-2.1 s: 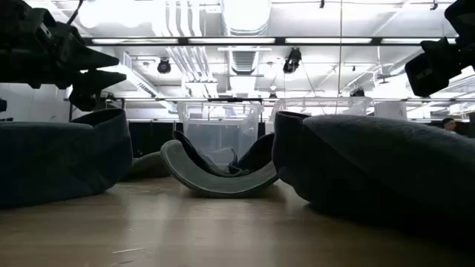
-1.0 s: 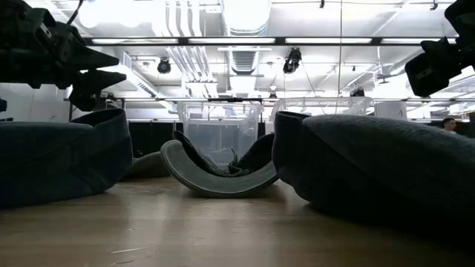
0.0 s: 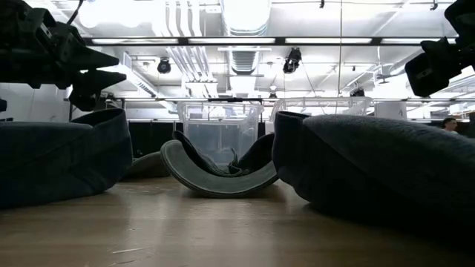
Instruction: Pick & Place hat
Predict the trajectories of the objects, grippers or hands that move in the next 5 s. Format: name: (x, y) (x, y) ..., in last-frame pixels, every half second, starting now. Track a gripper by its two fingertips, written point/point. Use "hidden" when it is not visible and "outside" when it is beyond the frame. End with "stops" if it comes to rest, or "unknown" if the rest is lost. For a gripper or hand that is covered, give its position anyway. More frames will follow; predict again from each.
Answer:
robot's right gripper: (458, 22)/(425, 44) (458, 22)/(425, 44) (458, 22)/(426, 43) (458, 22)/(425, 44) (457, 6)/(424, 30) outside/(417, 0) outside/(435, 19) outside/(431, 21) outside/(470, 65) outside outside

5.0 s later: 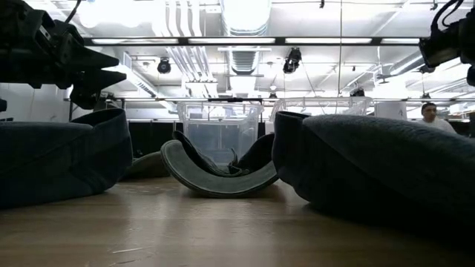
blue denim visor hat: hidden hidden hidden hidden hidden hidden (434, 119) (388, 48) hidden hidden hidden
robot's right gripper: outside (473, 114)/outside (469, 132)/outside outside (470, 175)/outside outside outside outside outside outside outside

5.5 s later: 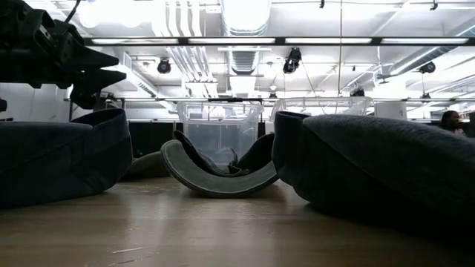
blue denim visor hat: hidden hidden hidden (308, 23) (309, 64) (308, 89) (308, 108) (313, 126) hidden hidden hidden
robot's right gripper: outside outside outside (330, 21)/(330, 21) (332, 72)/(333, 73) (330, 94)/(330, 94) (331, 94)/(334, 95) (331, 90)/(339, 94) (345, 67)/(351, 73) outside outside

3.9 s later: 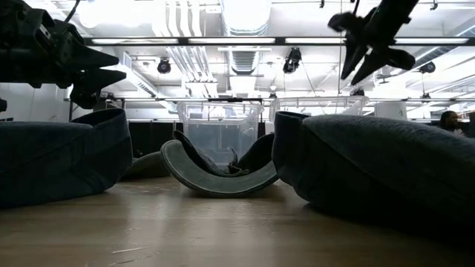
dark denim visor hat: (386, 171) (386, 171) (386, 171) (386, 171) (386, 171) (386, 171) (386, 171) (385, 168) (384, 160) (383, 153) (379, 85)
robot's right gripper: (343, 78)/(351, 83) outside/(377, 9) outside outside outside outside outside outside outside outside outside

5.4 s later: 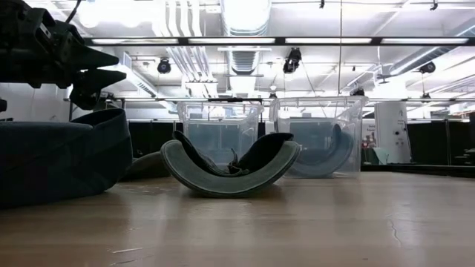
dark denim visor hat: hidden hidden hidden hidden hidden (310, 1) (308, 10) (309, 45) (309, 79) (307, 95) (313, 133)
robot's right gripper: outside outside outside outside outside outside outside (338, 51)/(338, 52) (329, 75)/(329, 75) (326, 88)/(326, 89) (328, 90)/(332, 92)

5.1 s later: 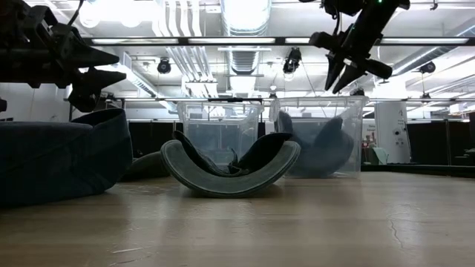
robot's left gripper: (122, 75)/(116, 63) (122, 75)/(116, 62) (117, 45)/(110, 28) (101, 54)/(102, 37) (52, 84)/(66, 68) (31, 92)/(50, 78) outside outside outside outside outside
robot's right gripper: (327, 90)/(332, 92) (325, 62)/(329, 66) (339, 19)/(340, 23) (342, 14)/(342, 19) (342, 13)/(342, 18) (343, 11)/(344, 16) (343, 12)/(344, 17) (343, 12)/(344, 17) (344, 10)/(344, 15) (346, 7)/(346, 12) (346, 7)/(346, 12)

